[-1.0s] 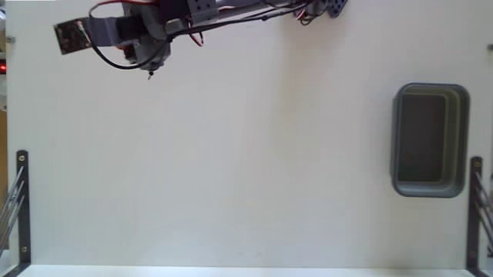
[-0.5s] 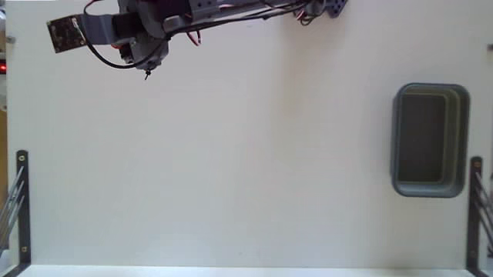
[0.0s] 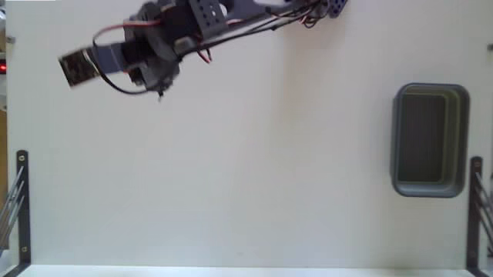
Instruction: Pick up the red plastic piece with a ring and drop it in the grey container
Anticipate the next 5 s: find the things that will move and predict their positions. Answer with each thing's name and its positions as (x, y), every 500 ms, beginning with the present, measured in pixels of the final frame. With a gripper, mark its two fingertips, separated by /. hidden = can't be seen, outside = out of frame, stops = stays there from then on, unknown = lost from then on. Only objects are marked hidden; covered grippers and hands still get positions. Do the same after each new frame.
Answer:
red plastic piece with ring: (146, 69) hidden hidden (360, 180) (420, 165) (436, 156) (431, 157) (425, 157) (421, 157) stops
gripper: (135, 69)/(136, 69) (181, 135)/(181, 134) (266, 184)/(266, 184) (359, 191)/(359, 191) (429, 167)/(428, 166) (454, 153)/(453, 152) (454, 153)/(446, 143) (457, 150)/(411, 93) (457, 150)/(411, 93) (455, 149)/(409, 91) (436, 149)/(396, 89)

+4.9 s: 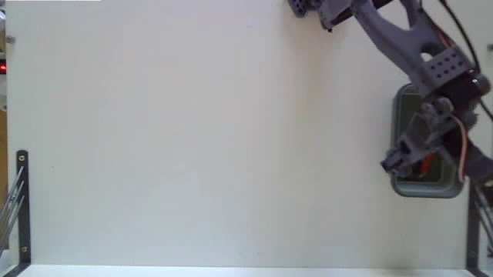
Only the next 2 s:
gripper: (440, 149)/(399, 90) (410, 147)/(379, 84) (378, 137)/(358, 72) (351, 125)/(342, 61) (337, 116)/(334, 53)

